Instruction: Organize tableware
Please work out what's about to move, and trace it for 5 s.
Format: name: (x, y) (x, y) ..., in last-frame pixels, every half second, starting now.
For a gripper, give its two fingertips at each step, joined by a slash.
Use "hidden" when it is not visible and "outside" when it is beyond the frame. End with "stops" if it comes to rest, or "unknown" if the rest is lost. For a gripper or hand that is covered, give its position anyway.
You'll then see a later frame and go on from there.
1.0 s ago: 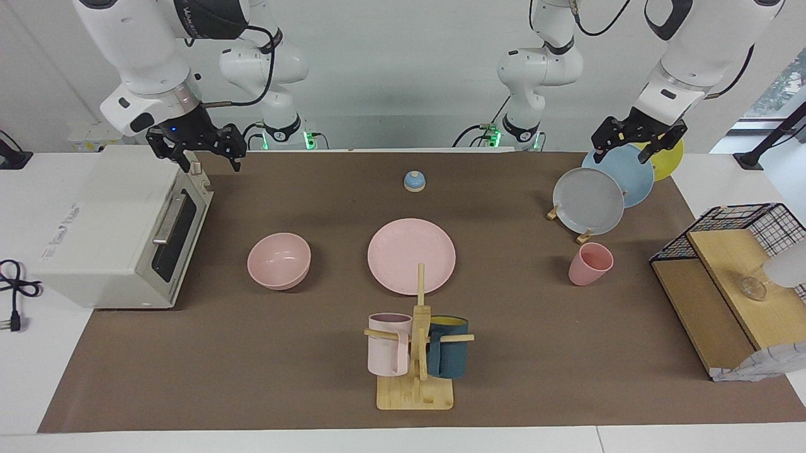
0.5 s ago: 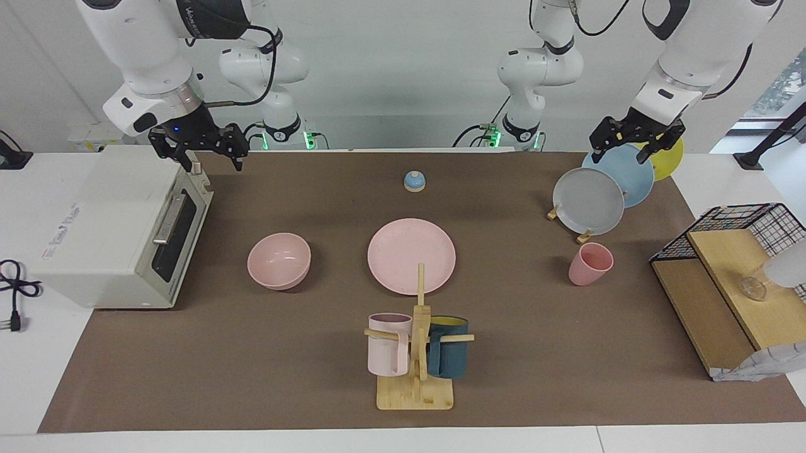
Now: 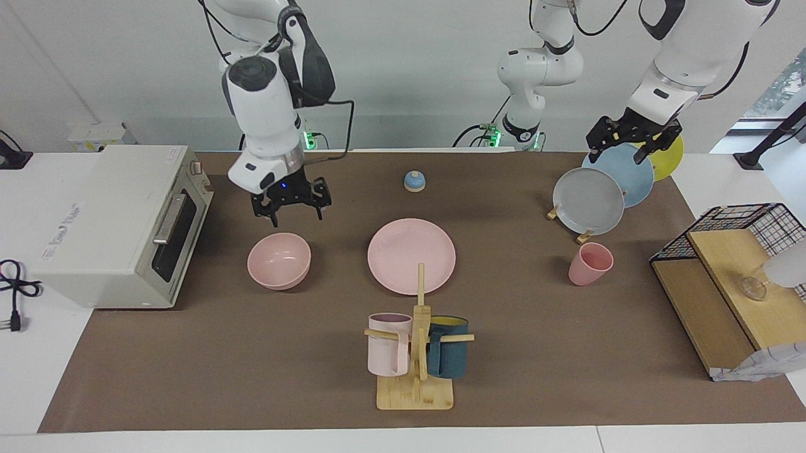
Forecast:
pink bowl: (278, 260) (278, 260) (287, 252) (334, 233) (407, 238) (410, 242) stops
pink cup: (589, 264) (589, 264) (589, 264) (589, 264) (589, 264) (589, 264) (589, 264) (590, 265) (589, 262) (540, 235) (437, 218)
robot's left gripper: (594, 160)/(636, 161) (593, 165)/(634, 166) (592, 168)/(634, 168) (593, 171)/(635, 171) (584, 226)/(623, 224) (575, 260)/(611, 257) (569, 266)/(604, 262) (569, 270)/(593, 267) (583, 270)/(585, 269) (522, 227)/(524, 226) (412, 220)/(414, 220)
robot's right gripper: (280, 228)/(320, 222) (298, 254)/(328, 250) (312, 253)/(315, 253) (364, 230)/(366, 230) (434, 239)/(436, 239) (437, 243)/(439, 243) (422, 240)/(444, 241) (281, 218)/(326, 216) (208, 169)/(255, 165) (197, 171)/(241, 168) (185, 166)/(230, 164)

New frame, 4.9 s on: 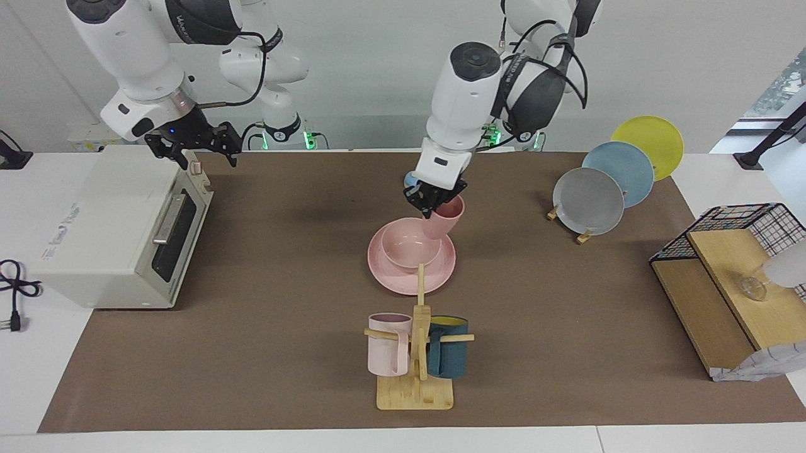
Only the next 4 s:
pink cup: (443, 215) (414, 231) (411, 238) stops
robot's left gripper: (427, 218)/(429, 217) (398, 232)/(400, 232) (396, 241)/(398, 241) (395, 246)/(408, 242) (481, 221)/(519, 210) (595, 171)/(637, 167) (592, 171)/(633, 168) (598, 173)/(638, 171) (597, 175)/(637, 174)

